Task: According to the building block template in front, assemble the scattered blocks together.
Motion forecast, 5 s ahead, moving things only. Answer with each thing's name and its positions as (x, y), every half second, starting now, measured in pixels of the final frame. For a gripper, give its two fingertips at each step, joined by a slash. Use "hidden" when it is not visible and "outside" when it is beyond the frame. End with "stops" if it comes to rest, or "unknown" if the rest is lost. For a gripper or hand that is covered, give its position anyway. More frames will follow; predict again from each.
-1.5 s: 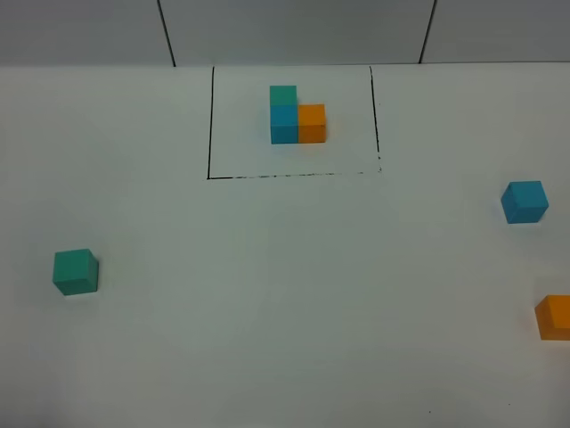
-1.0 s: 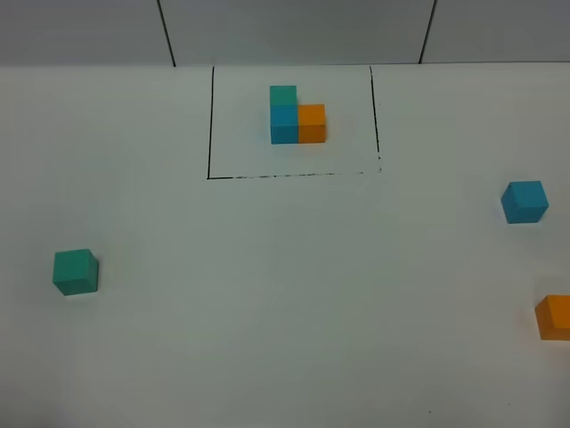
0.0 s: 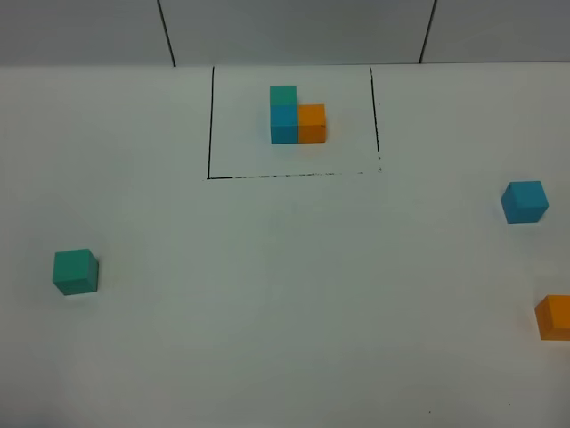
green cube: (76, 272) (76, 272) (76, 272) (76, 272) (76, 272) (76, 272) (76, 272) (76, 272) (75, 272) (84, 257) (158, 212)
left gripper: outside outside outside (51, 275)/(0, 276) (67, 262)/(2, 271) (86, 268)/(12, 278) (97, 266)/(26, 276) (100, 272)/(32, 280) (96, 278)/(45, 283) (102, 266)/(62, 260) (168, 230)/(160, 198)

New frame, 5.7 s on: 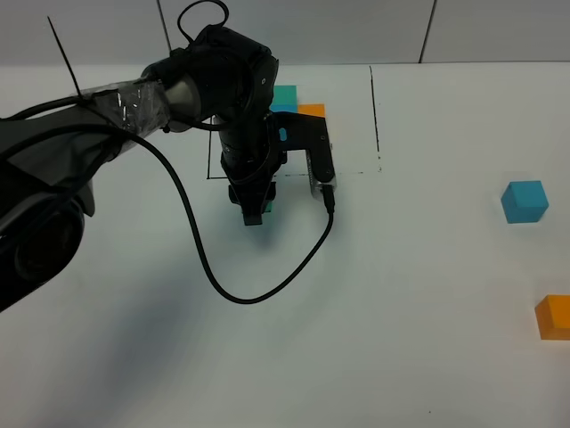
green cube: (256, 193) (271, 190) (275, 193) (284, 201) stops
left gripper: (253, 222)/(259, 185) (266, 223)/(274, 183) (267, 226)/(277, 185) (273, 232)/(285, 191) (273, 233)/(285, 187) (278, 212)/(276, 159) (242, 147)/(230, 116) (124, 126)/(108, 109) (41, 192)/(31, 171) outside outside

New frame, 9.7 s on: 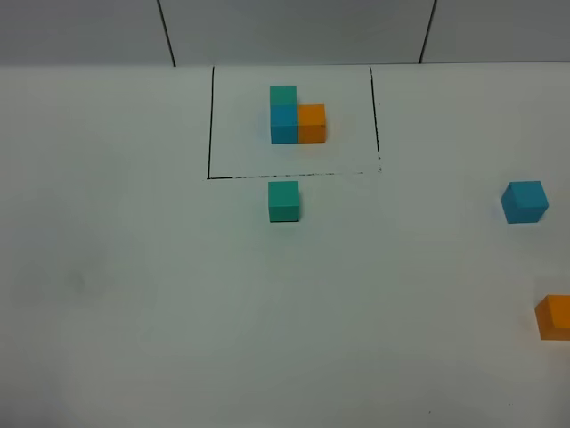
blue cube: (525, 202) (525, 202) (525, 202) (525, 202) (525, 202) (525, 202) (527, 201) (530, 199) (513, 201) (396, 223) (318, 236)
right gripper: outside outside outside (537, 220)/(568, 232) (503, 190)/(568, 195) (496, 190)/(568, 188) (502, 197)/(564, 196) (508, 204)/(558, 204) (494, 213)/(535, 214) (375, 234)/(417, 235) (297, 248)/(339, 248)

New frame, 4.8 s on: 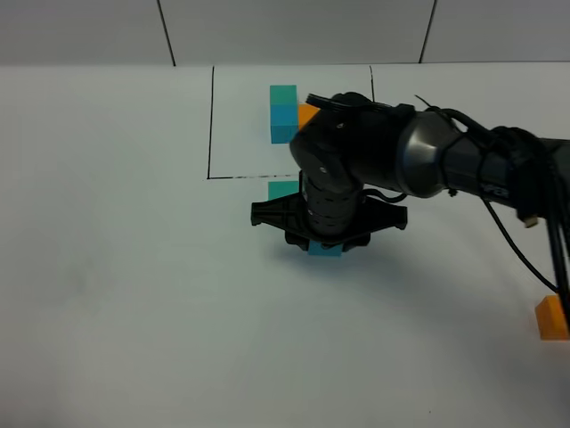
blue cube: (325, 235) (307, 237) (292, 238) (287, 238) (285, 235) (287, 231) (287, 229) (286, 229) (285, 228) (279, 227) (278, 226)
right gripper: (304, 247)/(346, 248) (286, 250)/(327, 248) (273, 253)/(312, 248) (267, 253)/(307, 249) (266, 250)/(305, 248) (269, 247)/(307, 245) (268, 245)/(307, 244) (267, 245)/(306, 243) (266, 244)/(305, 243) (260, 243)/(299, 242) (245, 226)/(325, 220)

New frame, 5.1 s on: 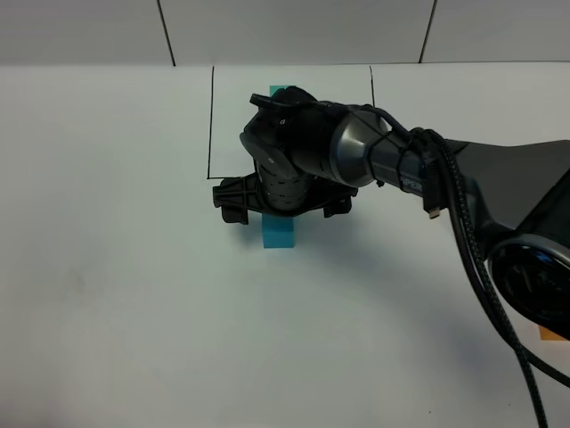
orange cube: (558, 317) (558, 317) (558, 317) (558, 317) (560, 317) (544, 289) (513, 241) (451, 221) (369, 220) (329, 219) (322, 223)
right gripper: (242, 223)/(330, 216) (378, 251)/(475, 241) (471, 299)/(548, 292) (517, 326)/(568, 321) (533, 334)/(568, 330) (525, 315)/(553, 298) (504, 277)/(526, 238) (454, 259)/(465, 212) (383, 253)/(381, 208) (346, 250)/(340, 207) (336, 253)/(333, 210)

